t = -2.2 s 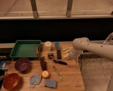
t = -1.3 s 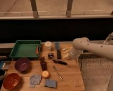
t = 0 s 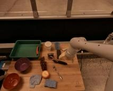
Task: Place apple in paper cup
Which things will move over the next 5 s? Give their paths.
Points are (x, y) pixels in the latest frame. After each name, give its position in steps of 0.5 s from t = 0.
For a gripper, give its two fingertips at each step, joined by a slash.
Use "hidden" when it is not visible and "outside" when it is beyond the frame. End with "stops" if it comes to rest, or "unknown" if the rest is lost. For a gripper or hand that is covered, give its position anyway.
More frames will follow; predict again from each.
robot's right gripper: (59, 59)/(71, 62) (50, 60)/(62, 61) (49, 60)/(60, 61) (45, 64)/(56, 63) (42, 67)/(54, 63) (42, 68)/(54, 64) (42, 70)/(53, 68) (40, 73)/(52, 70) (39, 75)/(51, 72) (40, 76)/(49, 74) (44, 75)/(46, 75)

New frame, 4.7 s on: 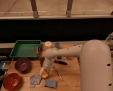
red-yellow apple: (45, 75) (46, 74) (50, 70) (57, 60) (60, 53) (62, 49) (62, 47) (59, 44) (55, 41) (53, 41) (51, 40)
robot's right gripper: (41, 76)/(47, 74) (45, 74)/(46, 74) (50, 70)/(51, 70) (58, 60)/(58, 60) (62, 49)/(62, 49) (62, 48)/(63, 48) (63, 48)/(63, 49) (58, 44)/(59, 44) (54, 42)/(54, 42) (52, 41)/(52, 41) (51, 41)/(51, 41)

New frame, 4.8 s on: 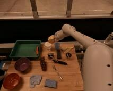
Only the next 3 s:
red-yellow apple: (51, 40) (50, 40) (50, 41) (49, 41) (49, 42) (48, 43) (48, 45)
robot's right gripper: (51, 41)/(52, 41) (50, 41)/(51, 41) (49, 42)/(50, 42) (48, 42)/(51, 42) (45, 43)/(52, 43) (44, 43)/(52, 44) (44, 43)/(51, 43)

